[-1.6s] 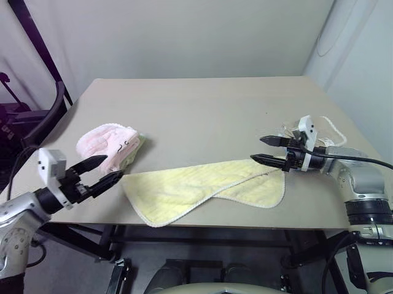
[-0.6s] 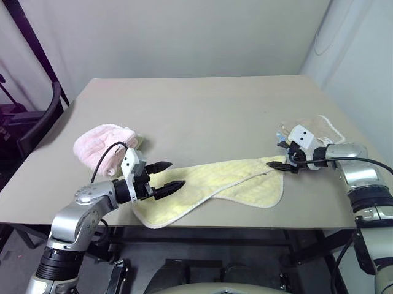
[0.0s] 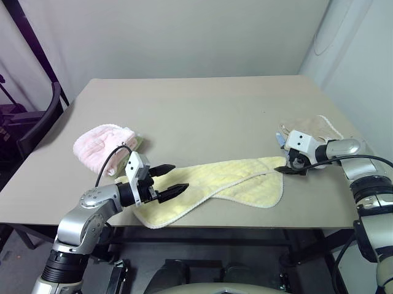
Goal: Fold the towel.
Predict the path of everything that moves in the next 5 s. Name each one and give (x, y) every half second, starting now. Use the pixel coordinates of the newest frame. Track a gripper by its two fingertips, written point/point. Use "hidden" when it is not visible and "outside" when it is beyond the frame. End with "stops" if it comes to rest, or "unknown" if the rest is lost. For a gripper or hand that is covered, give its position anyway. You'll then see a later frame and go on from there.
yellow towel: (201, 187) (201, 187) (201, 187) (198, 182) (193, 169) (185, 129) (191, 124) (193, 130) (193, 131) (192, 133) (194, 114)
left gripper: (176, 166)/(189, 184) (175, 168)/(189, 186) (174, 169)/(188, 187) (168, 172)/(181, 190) (159, 182)/(171, 204) (162, 190)/(174, 212) (177, 175)/(191, 194) (186, 178)/(198, 192) (189, 181)/(197, 189) (189, 184)/(192, 187) (154, 136)/(155, 138)
right gripper: (282, 149)/(274, 169) (279, 151)/(274, 164) (276, 154)/(274, 160) (265, 139)/(264, 142) (241, 98)/(240, 100) (227, 41)/(226, 44) (227, 35)/(226, 38) (228, 45)/(227, 48) (233, 46)/(232, 49) (239, 49)/(238, 52) (253, 52)/(252, 55)

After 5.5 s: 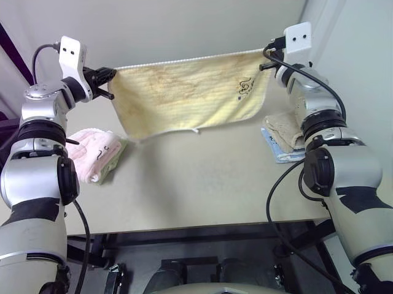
yellow towel: (187, 92) (192, 124) (184, 160) (181, 167) (179, 164) (179, 164) (178, 164) (178, 164) (178, 164) (180, 164) (190, 165)
left gripper: (116, 70)/(115, 73) (120, 122)/(120, 124) (104, 170)/(104, 172) (106, 173)/(106, 175) (113, 153)/(113, 154) (119, 149)/(123, 154) (118, 151)/(129, 163) (127, 160)/(136, 178) (150, 177)/(160, 194) stops
right gripper: (271, 52)/(270, 55) (274, 108)/(274, 110) (277, 155)/(276, 158) (270, 164)/(269, 167) (251, 146)/(250, 148) (245, 143)/(239, 149) (249, 146)/(237, 152) (259, 159)/(249, 149) (254, 171)/(245, 159) (251, 168)/(243, 158) (260, 162)/(258, 159)

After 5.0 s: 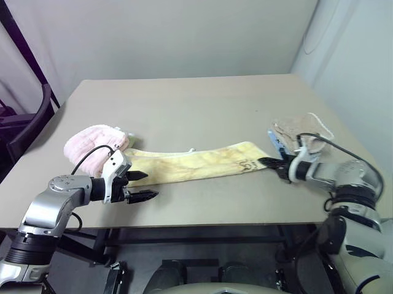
yellow towel: (190, 165) (205, 165) (198, 167) (195, 166) (197, 166) (192, 167) stops
left gripper: (148, 175)/(158, 193) (152, 173)/(162, 190) (156, 171)/(166, 188) (156, 170)/(166, 187) (155, 172)/(165, 189) (154, 175)/(165, 193) (151, 174)/(162, 192) (152, 168)/(163, 185) (153, 167)/(164, 180) (149, 167)/(162, 175) (150, 171)/(157, 177)
right gripper: (260, 162)/(258, 159) (263, 158)/(262, 156) (234, 165)/(232, 163) (218, 171)/(216, 169) (230, 165)/(226, 167) (213, 166)/(210, 180) (210, 158)/(208, 176) (208, 152)/(201, 166) (211, 146)/(201, 158) (227, 137)/(216, 144) (226, 139)/(214, 146)

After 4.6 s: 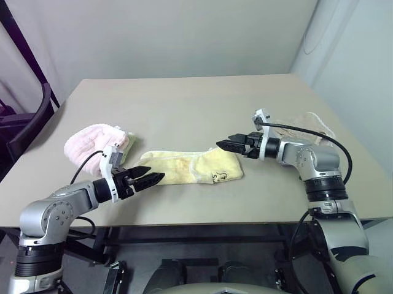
yellow towel: (190, 167) (190, 167) (190, 167) (191, 167) (190, 167) (192, 165) (199, 163) (210, 161) (214, 163) stops
left gripper: (151, 168)/(165, 174) (150, 172)/(155, 177) (149, 173)/(146, 180) (153, 165)/(145, 178) (154, 160)/(147, 171) (156, 157)/(155, 160) (171, 145)/(170, 148) (212, 153)/(211, 155) (234, 167)/(233, 169) (220, 153)/(226, 158) (201, 138)/(210, 144)
right gripper: (228, 137)/(216, 143) (226, 139)/(214, 146) (225, 140)/(212, 149) (229, 141)/(215, 151) (231, 142)/(218, 152) (233, 140)/(220, 150) (237, 136)/(222, 147) (250, 135)/(234, 143) (259, 137)/(241, 144) (257, 130)/(241, 135) (245, 124)/(234, 128)

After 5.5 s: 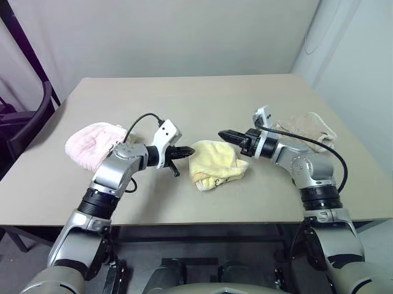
yellow towel: (216, 165) (214, 166) (213, 166) (213, 166) (212, 166) (209, 167) (206, 168) (247, 133) (292, 100) (302, 109) (309, 120)
left gripper: (195, 149)/(195, 151) (205, 162)/(205, 164) (192, 159)/(197, 166) (174, 156)/(187, 169) (168, 170)/(183, 183) (167, 167)/(183, 181) (166, 164)/(183, 177) (173, 158)/(189, 171) (181, 154)/(196, 166) (180, 156)/(195, 168) (179, 158)/(194, 169)
right gripper: (220, 132)/(218, 134) (209, 159)/(208, 160) (217, 149)/(212, 152) (231, 141)/(220, 143) (232, 163)/(220, 159) (225, 167)/(215, 165) (217, 171)/(210, 170) (251, 137)/(248, 134) (294, 104)/(292, 101) (304, 114)/(303, 111) (310, 127)/(308, 124)

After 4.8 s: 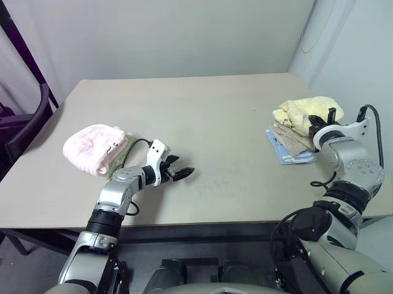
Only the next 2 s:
yellow towel: (308, 115) (310, 123) (309, 124) (310, 123) (319, 126)
left gripper: (179, 157)/(195, 169) (178, 158)/(194, 170) (177, 154)/(191, 167) (169, 148)/(183, 162) (155, 146)/(171, 162)
right gripper: (310, 119)/(309, 116) (310, 135)/(309, 125) (321, 141)/(319, 124) (308, 142)/(301, 139) (241, 143)/(228, 165)

